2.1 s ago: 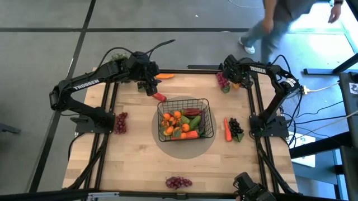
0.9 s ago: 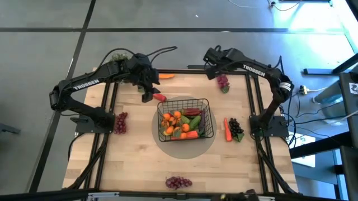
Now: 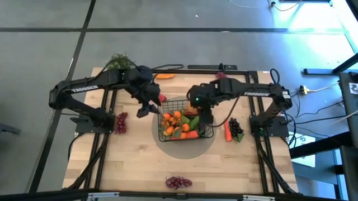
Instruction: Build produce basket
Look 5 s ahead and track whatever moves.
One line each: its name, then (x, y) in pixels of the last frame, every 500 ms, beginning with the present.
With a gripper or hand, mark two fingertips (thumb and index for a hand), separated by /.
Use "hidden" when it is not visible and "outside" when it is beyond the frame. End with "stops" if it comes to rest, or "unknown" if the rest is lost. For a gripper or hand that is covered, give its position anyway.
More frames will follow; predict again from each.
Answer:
orange bell pepper: (192, 108) (189, 111) (190, 113) (190, 113) (190, 113) (190, 114) (190, 117) stops
robot's left gripper: (162, 106)/(160, 113) (161, 114)/(158, 121) (161, 116)/(158, 123) (160, 115)/(158, 122) (160, 115)/(158, 122) (160, 115)/(158, 122) (160, 115)/(158, 122) (160, 115)/(157, 122) (157, 110)/(155, 118) (154, 104)/(153, 112) (154, 102)/(153, 110)
robot's right gripper: (199, 110)/(199, 103) (194, 117)/(195, 111) (196, 119)/(197, 111) (195, 119)/(197, 111) (195, 119)/(196, 111) (194, 119)/(196, 112) (194, 121)/(196, 112) (196, 120)/(198, 111) (204, 111)/(207, 102) (225, 116)/(232, 110) (223, 128)/(231, 124)

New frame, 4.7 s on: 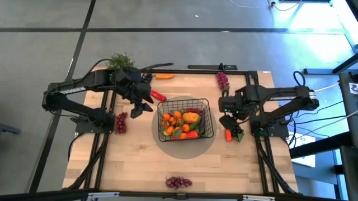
red-orange carrot: (228, 130) (228, 130) (227, 130) (225, 130) (224, 126) (223, 122) (220, 114) (214, 108) (211, 110) (206, 114) (203, 117)
black grape bunch: (236, 129) (236, 129) (235, 130) (234, 130) (234, 128) (233, 126) (227, 120) (211, 113) (211, 115) (211, 118) (211, 118)
robot's right gripper: (230, 124)/(238, 119) (223, 127)/(231, 123) (222, 129)/(229, 126) (224, 127)/(228, 125) (222, 125)/(222, 125) (222, 119)/(222, 119) (218, 109)/(218, 109) (211, 105)/(211, 105) (208, 107)/(208, 107) (204, 110)/(204, 110) (200, 112)/(201, 111)

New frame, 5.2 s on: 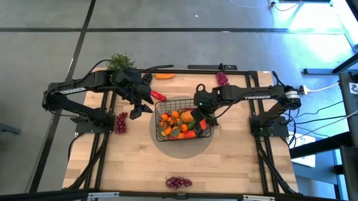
robot's right gripper: (200, 112)/(202, 111) (201, 110)/(204, 108) (219, 111)/(221, 108) (218, 115)/(221, 112) (212, 119)/(214, 116) (210, 119)/(211, 116) (216, 122)/(217, 119) (214, 125)/(215, 122) (212, 126)/(213, 123) stops

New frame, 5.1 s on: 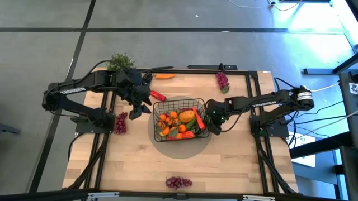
black grape bunch: (210, 119) (210, 116) (211, 109) (209, 104) (198, 106) (197, 111) (197, 112) stops
robot's left gripper: (152, 105)/(151, 112) (152, 105)/(151, 112) (152, 105)/(151, 112) (152, 105)/(151, 112) (152, 105)/(151, 112) (152, 105)/(151, 112) (152, 105)/(151, 112) (150, 106)/(149, 113) (147, 94)/(148, 100) (147, 91)/(147, 98) (154, 94)/(153, 100)
robot's right gripper: (211, 124)/(211, 124) (216, 120)/(216, 120) (222, 114)/(222, 114) (212, 98)/(212, 98) (201, 105)/(201, 105) (199, 115)/(199, 115) (198, 117)/(199, 113) (198, 114)/(199, 110) (194, 99)/(195, 94) (199, 80)/(201, 75) (204, 69)/(205, 65)

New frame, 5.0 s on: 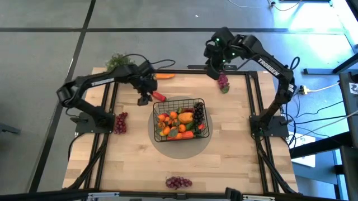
red chili pepper: (158, 96) (158, 96) (158, 96) (158, 96) (158, 96) (158, 96) (158, 97) (158, 97) (157, 98) (156, 95) (155, 86)
hand on the left: outside outside outside (123, 197)/(121, 193) (126, 196)/(127, 192) (130, 196)/(132, 191) (133, 195)/(138, 189) (135, 197)/(138, 193) (137, 199)/(138, 195) outside outside
robot's left gripper: (154, 94)/(153, 100) (155, 92)/(155, 98) (154, 89)/(153, 95) (155, 88)/(154, 95) (155, 89)/(154, 96) (159, 90)/(156, 98) (159, 94)/(155, 102) (159, 93)/(156, 101) (159, 95)/(157, 102) (155, 95)/(155, 97) (153, 85)/(153, 87)

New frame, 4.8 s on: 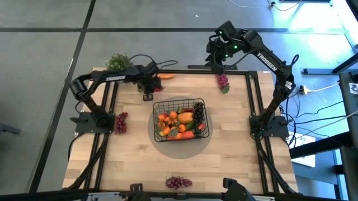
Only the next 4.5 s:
red chili pepper: (155, 89) (156, 82) (169, 93) (177, 108) (186, 122) (190, 124) (190, 129) stops
robot's left gripper: (154, 89)/(154, 91) (155, 83)/(156, 85) (169, 94)/(169, 96) (178, 108)/(178, 110) (187, 123)/(186, 125) (191, 124)/(190, 127) (192, 121)/(191, 126) (184, 100)/(184, 105) (167, 79)/(168, 83) (157, 72)/(158, 76)
robot's right gripper: (205, 65)/(206, 61) (205, 65)/(206, 61) (204, 64)/(205, 60) (204, 79)/(202, 75) (203, 82)/(201, 78) (204, 83)/(201, 79) (209, 87)/(206, 83) (209, 87)/(206, 83) (206, 85)/(203, 81) (201, 80)/(198, 76)

